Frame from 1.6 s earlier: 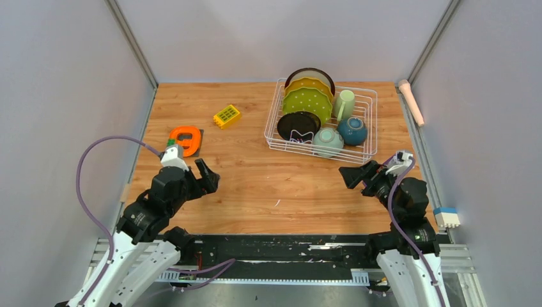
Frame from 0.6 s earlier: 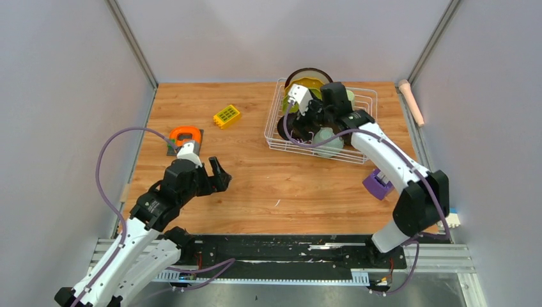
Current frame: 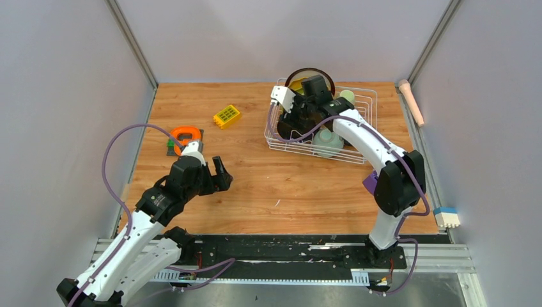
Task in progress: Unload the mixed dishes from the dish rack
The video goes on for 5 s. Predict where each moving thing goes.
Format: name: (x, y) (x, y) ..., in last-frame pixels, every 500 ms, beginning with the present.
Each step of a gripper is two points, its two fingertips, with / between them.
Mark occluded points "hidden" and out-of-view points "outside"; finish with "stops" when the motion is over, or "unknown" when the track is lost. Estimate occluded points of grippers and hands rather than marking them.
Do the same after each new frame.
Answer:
black plate: (298, 126) (298, 126) (298, 126) (298, 125) (298, 118) (303, 96) (296, 120) (278, 177) (271, 187) (268, 190) (259, 190)
robot's left gripper: (209, 181)/(231, 177) (208, 182)/(230, 178) (208, 183)/(231, 179) (208, 183)/(231, 178) (207, 183)/(230, 178) (207, 183)/(230, 179) (213, 177)/(234, 174) (237, 185)/(253, 183) (246, 192)/(257, 188) (252, 189)/(253, 189) (245, 190)/(245, 190)
robot's right gripper: (290, 123)/(296, 109) (294, 118)/(297, 109) (298, 115)/(300, 108) (297, 111)/(298, 107) (301, 103)/(302, 101) (306, 92)/(307, 90) (320, 120)/(321, 120) (298, 176)/(298, 176) (290, 179)/(290, 179) (286, 181)/(287, 181) (286, 169)/(303, 170)

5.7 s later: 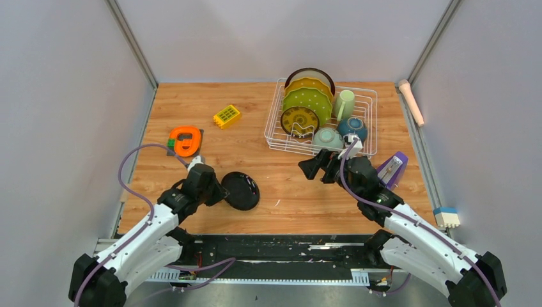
small yellow patterned plate: (300, 122) (300, 122) (300, 122) (300, 122) (300, 122) (300, 122) (300, 122) (300, 122) (299, 120) (298, 110) (298, 107)
robot's left gripper: (226, 192)/(226, 192) (212, 198)/(229, 187) (208, 172)/(228, 164) (222, 138)/(244, 140) (222, 133)/(244, 137) (228, 126)/(249, 132) (233, 122)/(254, 129) (222, 109)/(245, 113) (227, 107)/(249, 114) (227, 109)/(250, 116) (226, 117)/(248, 124)
robot's right gripper: (299, 163)/(319, 164) (301, 163)/(322, 163) (301, 161)/(323, 159) (298, 144)/(321, 139) (301, 133)/(322, 128) (303, 119)/(321, 110) (302, 115)/(316, 105) (301, 116)/(314, 107) (303, 115)/(307, 112) (307, 104)/(308, 103) (314, 102)/(315, 102)

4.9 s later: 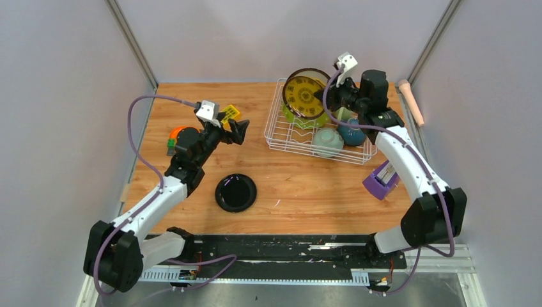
small yellow patterned plate: (305, 97) (280, 134) (269, 144) (263, 149) (249, 163) (241, 178) (237, 190) stops
robot's left gripper: (226, 113)/(248, 120) (236, 130)/(254, 135) (250, 141)/(255, 142) (248, 146)/(248, 146) (233, 163)/(233, 163) (226, 178)/(226, 178) (220, 190)/(224, 188) (209, 187)/(229, 180) (212, 153)/(233, 149) (222, 141)/(243, 140) (219, 142)/(241, 142)
robot's right gripper: (316, 93)/(318, 92) (291, 130)/(292, 130) (279, 139)/(280, 139) (278, 136)/(294, 138) (297, 139)/(317, 144) (302, 142)/(323, 146) (305, 144)/(326, 148) (306, 144)/(328, 149) (305, 144)/(328, 145) (309, 115)/(330, 104) (310, 105)/(327, 92)

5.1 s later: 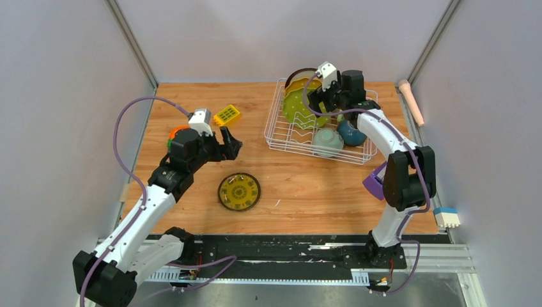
green dotted plate: (307, 108) (307, 108) (307, 108) (306, 109) (307, 107) (306, 103) (301, 106) (298, 138) (289, 165) (283, 176) (278, 180)
robot's left gripper: (219, 143)/(240, 142) (218, 147)/(240, 147) (219, 143)/(241, 142) (217, 146)/(239, 145) (215, 146)/(238, 145) (211, 149)/(233, 147) (213, 154)/(234, 152) (220, 164)/(238, 163) (235, 177)/(250, 177) (244, 182)/(255, 180) (247, 180)/(257, 177)
robot's right gripper: (310, 106)/(327, 92) (309, 107)/(325, 93) (308, 111)/(322, 97) (314, 108)/(318, 104) (314, 108)/(317, 103) (319, 98)/(322, 94) (313, 103)/(317, 99) (308, 146)/(312, 145) (297, 178)/(300, 178) (291, 180)/(293, 181) (284, 185)/(285, 186)

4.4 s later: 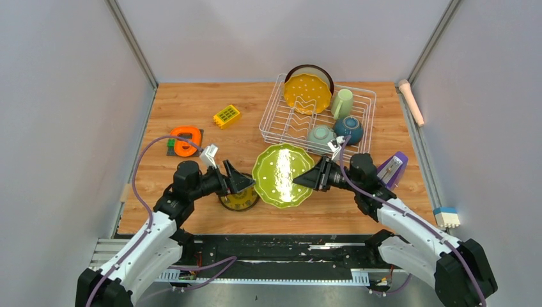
green dotted plate: (284, 176) (279, 179) (274, 182) (274, 185) (273, 188) (279, 190) (286, 192) (293, 193) stops
robot's left gripper: (242, 183)/(254, 181) (246, 181)/(257, 178) (254, 177)/(256, 176) (255, 177)/(257, 177) (252, 183)/(254, 182) (254, 191)/(257, 189) (262, 190)/(265, 188) (274, 189)/(283, 185) (269, 187)/(285, 184) (246, 171)/(264, 170) (214, 172)/(236, 169)
robot's right gripper: (293, 179)/(295, 180) (285, 184)/(286, 185) (283, 184)/(285, 185) (284, 178)/(288, 181) (289, 169)/(301, 177) (308, 163)/(324, 174) (323, 163)/(340, 176) (327, 160)/(344, 174) (331, 158)/(348, 171) (336, 158)/(355, 167) (311, 142)/(336, 131)

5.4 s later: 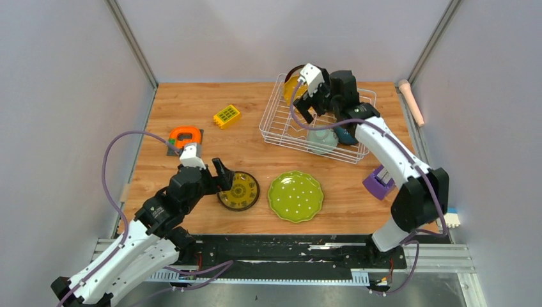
orange dotted plate: (307, 94) (307, 94) (307, 94) (307, 94) (307, 94) (307, 95) (307, 97) (307, 97) (306, 91) (297, 98) (285, 115)
robot's left gripper: (211, 175)/(233, 172) (213, 174)/(236, 172) (215, 173)/(238, 171) (215, 172)/(239, 169) (218, 170)/(241, 168) (222, 169)/(245, 166) (223, 168)/(246, 166) (224, 167)/(247, 165) (222, 166)/(245, 164) (220, 170)/(242, 166) (220, 177)/(240, 173)
robot's right gripper: (301, 109)/(318, 90) (305, 98)/(321, 81) (308, 95)/(325, 78) (310, 96)/(324, 80) (312, 96)/(323, 81) (313, 93)/(321, 82) (311, 92)/(314, 88) (311, 92)/(314, 87) (314, 82)/(316, 77) (301, 86)/(305, 82) (296, 125)/(300, 124)

